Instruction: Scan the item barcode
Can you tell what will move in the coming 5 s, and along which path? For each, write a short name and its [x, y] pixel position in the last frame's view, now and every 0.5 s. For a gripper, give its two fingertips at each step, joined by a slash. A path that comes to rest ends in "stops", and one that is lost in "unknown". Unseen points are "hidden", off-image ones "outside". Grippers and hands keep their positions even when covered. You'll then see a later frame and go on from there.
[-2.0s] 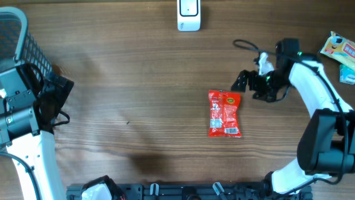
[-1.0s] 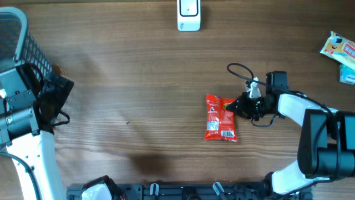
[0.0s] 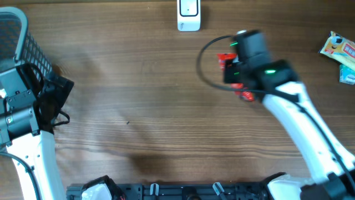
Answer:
red candy packet: [236, 77] hidden [201, 110] [201, 110] [200, 111] [201, 109] [202, 110] [201, 110] [200, 108] [200, 107] [198, 74]
robot's right gripper: [232, 68]/[232, 68] [194, 99]/[195, 99] [183, 91]/[209, 85] [198, 111]/[216, 106] [193, 121]/[217, 116] [191, 107]/[213, 107] [197, 114]/[212, 114] [203, 109]/[207, 109] [193, 107]/[213, 107] [201, 112]/[204, 112] [195, 78]/[199, 78]

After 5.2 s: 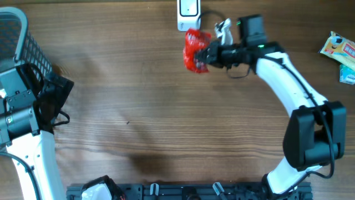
red candy packet: [196, 51] [192, 26] [187, 2] [187, 7] [195, 9] [267, 15] [323, 46] [335, 73] stops
robot's right gripper: [196, 56]/[198, 57] [202, 46]/[204, 47] outside [189, 5]/[193, 5] [192, 12]/[195, 12] [271, 18]/[274, 20] [334, 68]/[342, 78] [354, 37]/outside [241, 82]/[268, 93] [204, 119]/[233, 115] [194, 99]/[222, 96]

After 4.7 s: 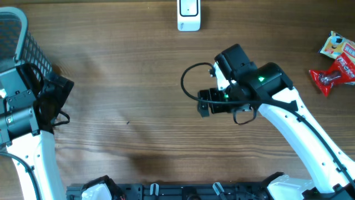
robot's left gripper: [49, 111]/[63, 82] [49, 111]/[63, 82] [49, 111]/[64, 83] [49, 111]/[63, 82] [49, 111]/[64, 83] [49, 111]/[63, 82] [49, 111]/[63, 82] [49, 111]/[63, 82] [49, 110]/[66, 82] [91, 99]/[120, 97] [96, 101]/[126, 103]
robot's right gripper: [198, 108]/[226, 104] [193, 98]/[221, 94] [205, 89]/[234, 79] [231, 109]/[256, 100] [236, 109]/[260, 100] [243, 105]/[269, 100] stops

